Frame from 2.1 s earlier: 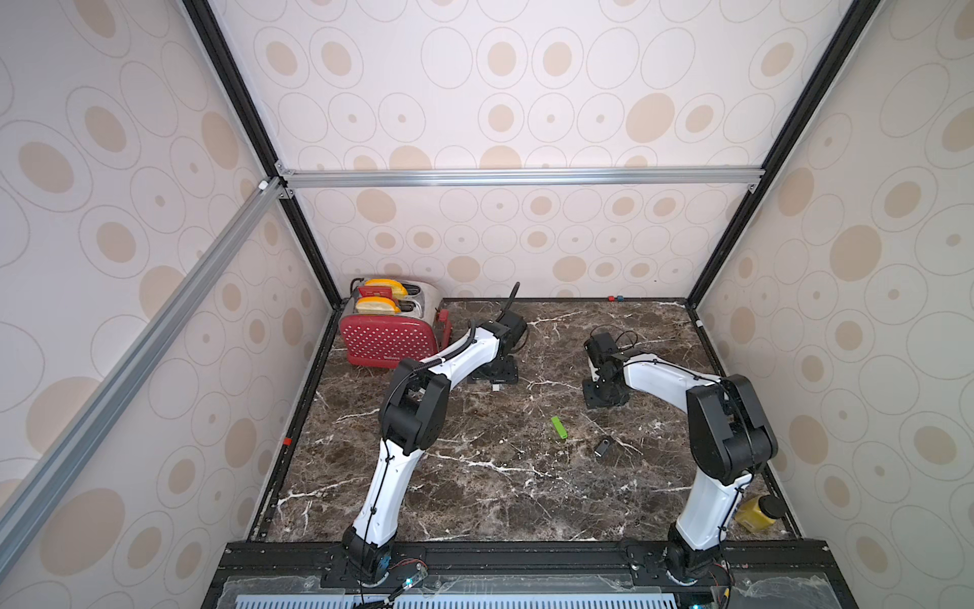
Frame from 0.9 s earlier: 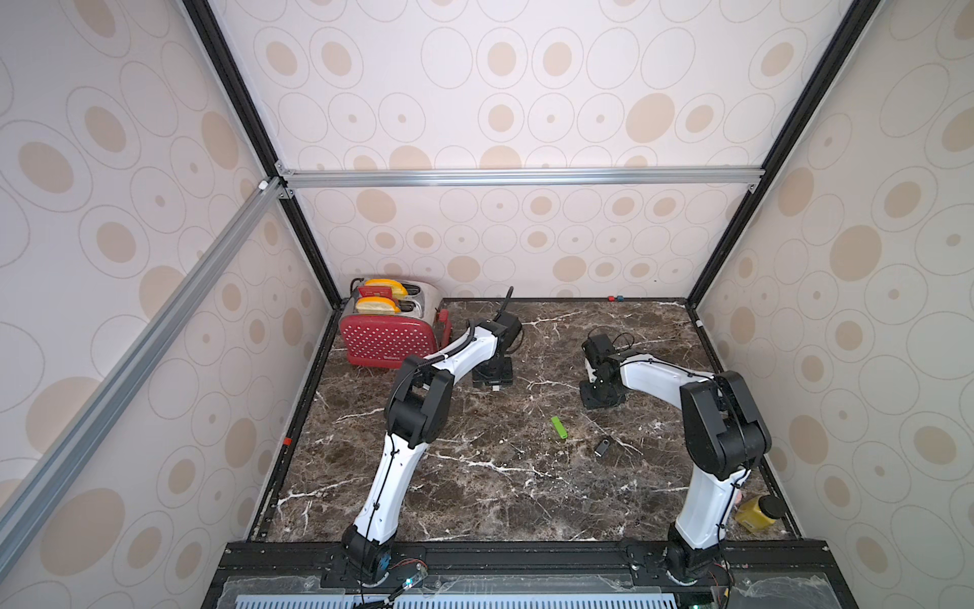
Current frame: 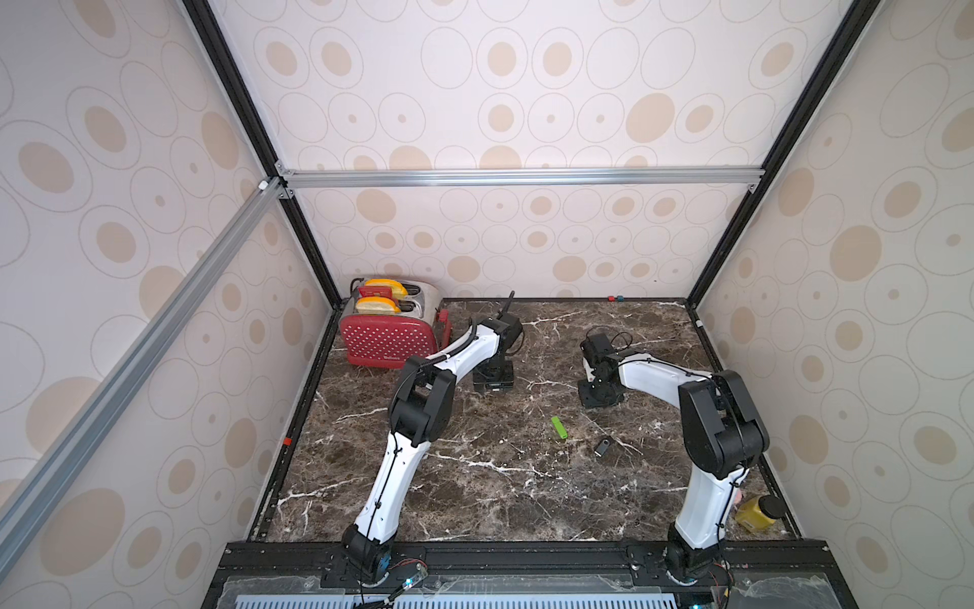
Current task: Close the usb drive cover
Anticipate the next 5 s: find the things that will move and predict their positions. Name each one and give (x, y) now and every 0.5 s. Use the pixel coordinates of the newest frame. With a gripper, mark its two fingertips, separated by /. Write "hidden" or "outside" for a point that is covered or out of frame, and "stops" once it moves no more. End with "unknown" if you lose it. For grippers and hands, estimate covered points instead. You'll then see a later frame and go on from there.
robot's left gripper: (485, 394)/(504, 392) (486, 394)/(501, 392) (488, 392)/(501, 390) (490, 391)/(500, 389) (491, 390)/(499, 389) (492, 390)/(498, 389) (492, 390)/(497, 389) (492, 389)/(497, 388) (493, 389)/(498, 388) (500, 373)/(505, 371) (508, 362)/(513, 360)
robot's right gripper: (584, 403)/(595, 402) (584, 403)/(594, 402) (583, 404)/(592, 403) (584, 404)/(592, 403) (581, 403)/(589, 402) (581, 403)/(588, 402) (581, 403)/(588, 402) (581, 403)/(587, 402) (583, 407)/(588, 406) (580, 396)/(585, 395) (558, 400)/(561, 400)

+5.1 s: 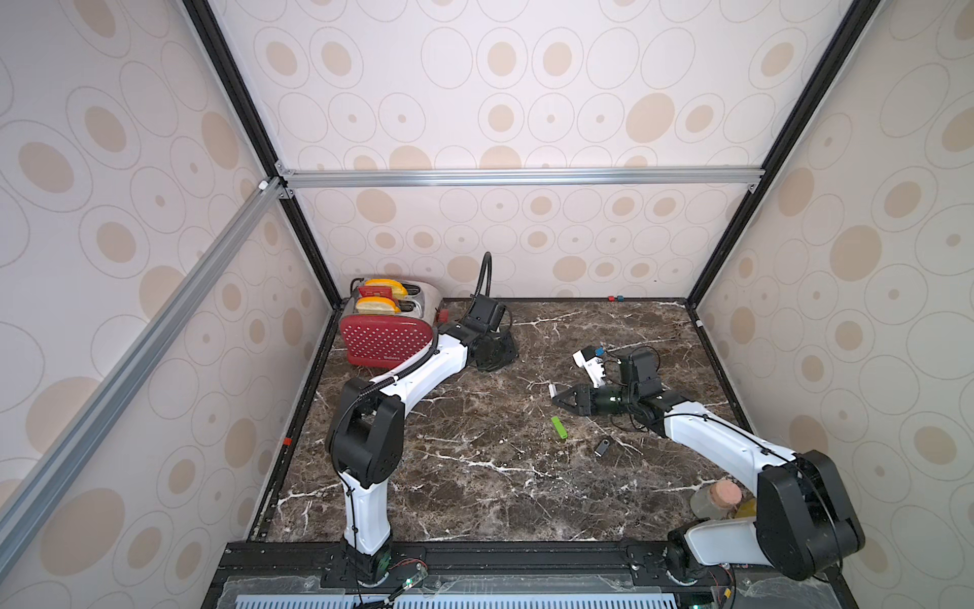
small translucent usb cap: hidden hidden (525, 351) (533, 348) (539, 355) (541, 361) (540, 359) (536, 355) (536, 356) (542, 362) (541, 365)
robot's left gripper: (511, 359)/(516, 357) (518, 357)/(522, 354) (526, 354)/(529, 351) (533, 349)/(535, 347) (543, 360)/(545, 358) (543, 361)/(545, 360) (550, 367)/(551, 366) (536, 358)/(538, 357) (537, 356)/(539, 355) (543, 364)/(545, 363) (536, 365)/(537, 365)

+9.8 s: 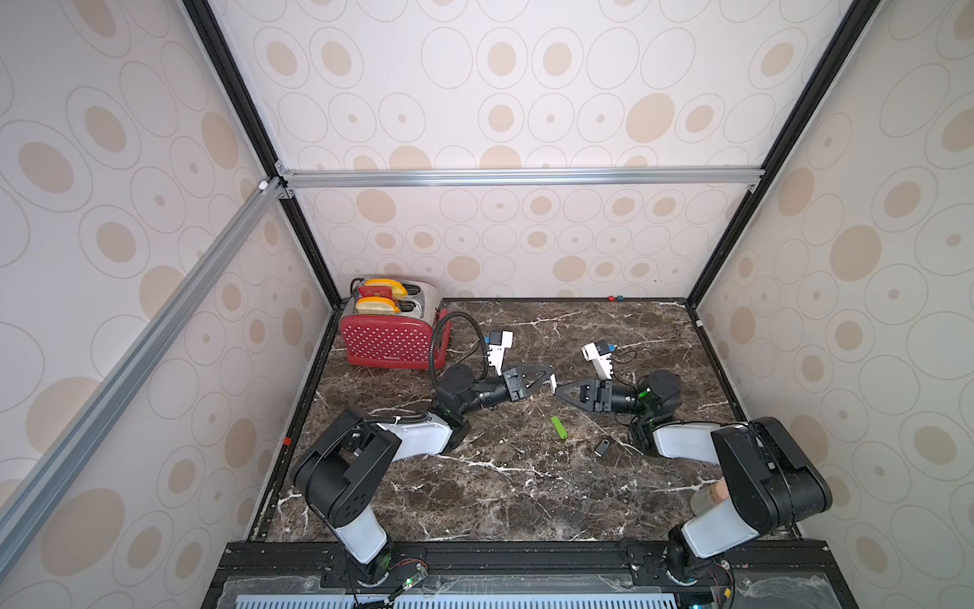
white usb drive: (554, 382) (555, 384) (557, 385) (558, 386) (559, 386) (560, 387) (562, 388) (563, 390) (560, 378) (568, 358) (573, 362)
small translucent usb cap: (551, 370) (554, 373) (555, 373) (556, 374) (557, 375) (558, 376) (560, 378) (562, 379) (559, 370) (568, 347) (572, 353)
robot's left gripper: (552, 375)/(554, 375) (555, 377)/(556, 376) (556, 378)/(557, 377) (556, 379)/(557, 378) (558, 380)/(559, 380) (559, 381)/(561, 380) (562, 384)/(563, 384) (563, 385)/(564, 385) (565, 392)/(570, 393) (575, 429)/(584, 438) (516, 405)/(546, 413)
robot's right gripper: (556, 394)/(555, 394) (559, 394)/(557, 394) (560, 395)/(559, 395) (561, 395)/(560, 395) (562, 396)/(561, 396) (563, 397)/(562, 397) (565, 400)/(563, 400) (566, 401)/(564, 401) (567, 396)/(565, 396) (569, 373)/(568, 373) (573, 374)/(574, 374)

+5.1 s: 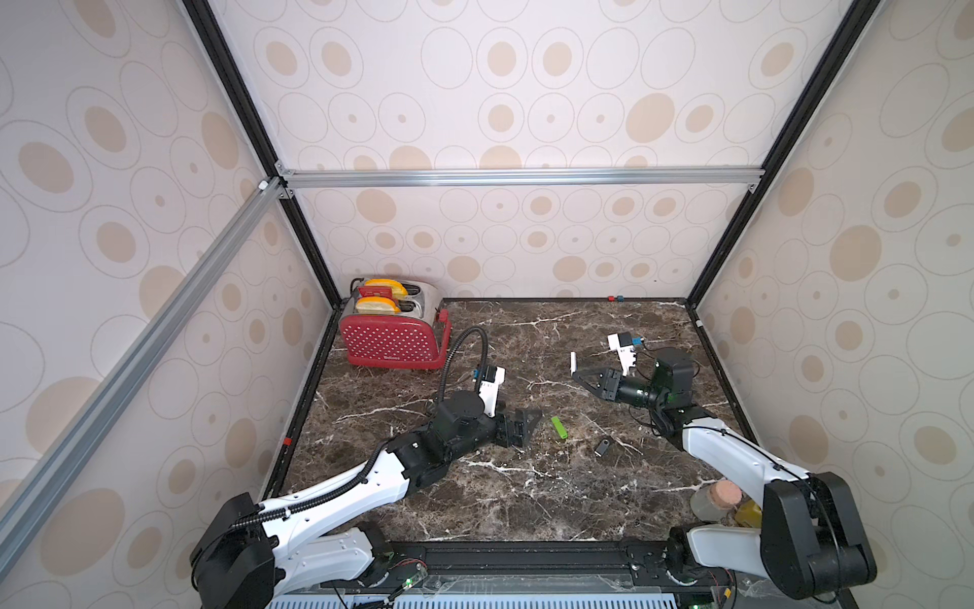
white usb drive: (574, 362) (584, 390) hidden hidden (595, 411) stops
small translucent usb cap: (572, 353) (583, 384) hidden hidden hidden (594, 403) stops
robot's left gripper: (507, 405)/(539, 411) (473, 401)/(511, 401) (470, 404)/(508, 404) (471, 406)/(509, 406) (471, 406)/(509, 406) (470, 417)/(508, 416) (471, 420)/(509, 419) stops
robot's right gripper: (573, 376)/(575, 377) (584, 406)/(589, 407) (594, 420)/(598, 421) (591, 418)/(600, 419) (588, 404)/(603, 404) (598, 422)/(613, 425) (596, 431)/(611, 433) (592, 434)/(605, 437) (604, 437)/(619, 439) (601, 449)/(615, 451) (598, 452)/(612, 454)

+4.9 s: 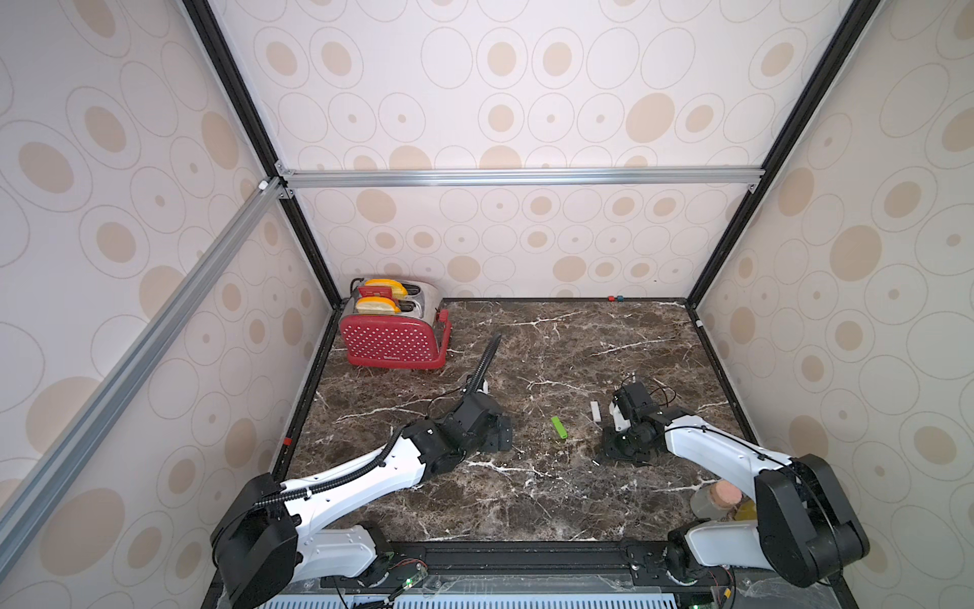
black usb drive: (603, 448) hidden hidden hidden hidden hidden hidden hidden (586, 422) (573, 397) (557, 385)
robot's right gripper: (598, 452)/(612, 454) (590, 446)/(603, 447) (597, 449)/(609, 448) (594, 447)/(606, 445) (592, 445)/(603, 443) (594, 447)/(604, 445) (596, 446)/(601, 445) (595, 446)/(601, 445) (584, 423)/(590, 422) (573, 387)/(577, 388) (556, 376)/(558, 379)

